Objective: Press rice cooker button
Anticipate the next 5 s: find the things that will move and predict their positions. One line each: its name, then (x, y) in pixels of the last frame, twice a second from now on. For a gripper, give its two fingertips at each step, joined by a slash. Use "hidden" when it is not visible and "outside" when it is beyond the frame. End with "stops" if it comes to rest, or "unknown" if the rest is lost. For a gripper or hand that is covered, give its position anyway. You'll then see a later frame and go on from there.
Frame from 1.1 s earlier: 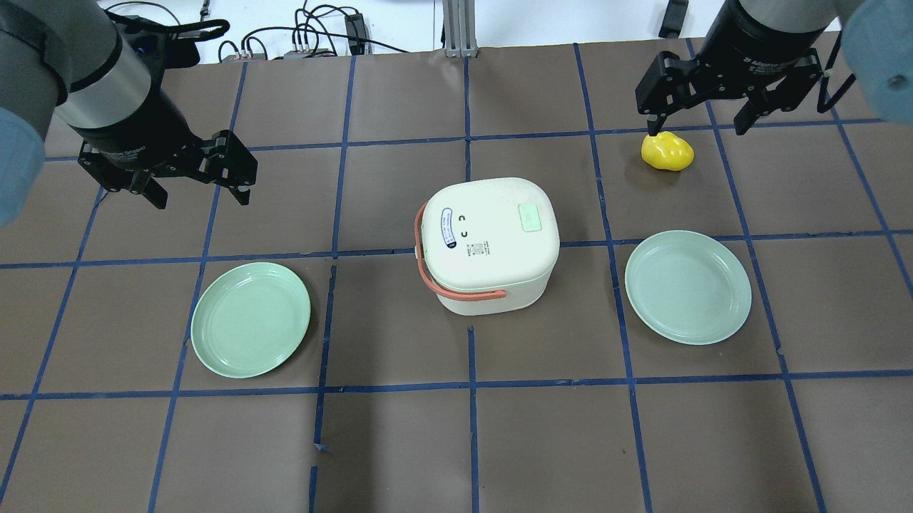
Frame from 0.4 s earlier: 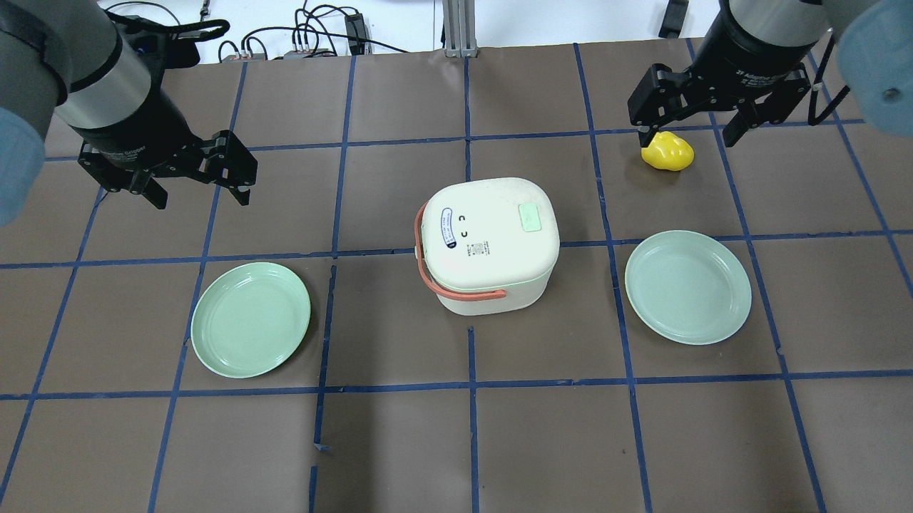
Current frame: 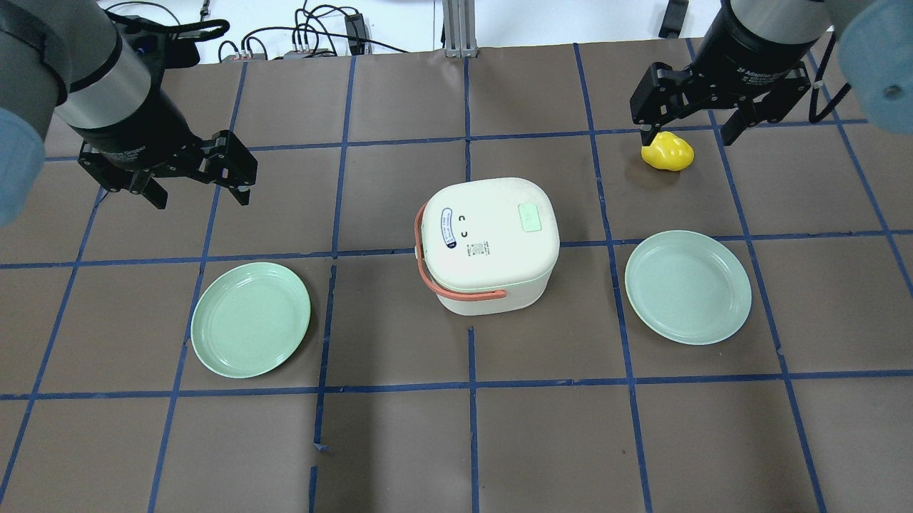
robot's right gripper: (647, 138)/(721, 138) (643, 143)/(662, 144) (596, 154)/(596, 154) (550, 178)/(550, 178) (525, 187)/(526, 187) (521, 192)/(522, 192) (523, 205)/(524, 205) stops

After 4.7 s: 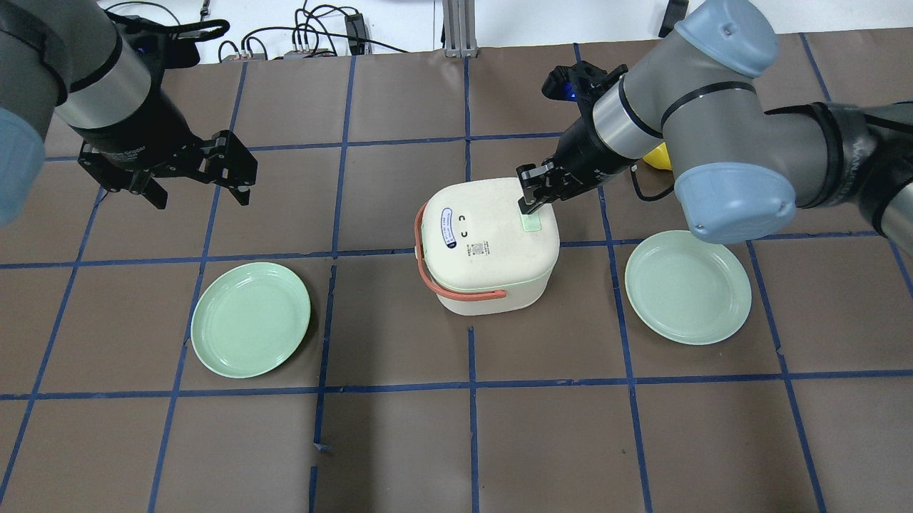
robot's right gripper: (522, 207)/(525, 207) (524, 207)/(528, 207) (525, 211)/(529, 211) (525, 214)/(528, 213) (524, 212)/(528, 211) (521, 209)/(526, 209) (521, 199)/(531, 198) (546, 167)/(606, 162) (602, 128)/(679, 131) (629, 142)/(710, 150) (637, 157)/(718, 163)

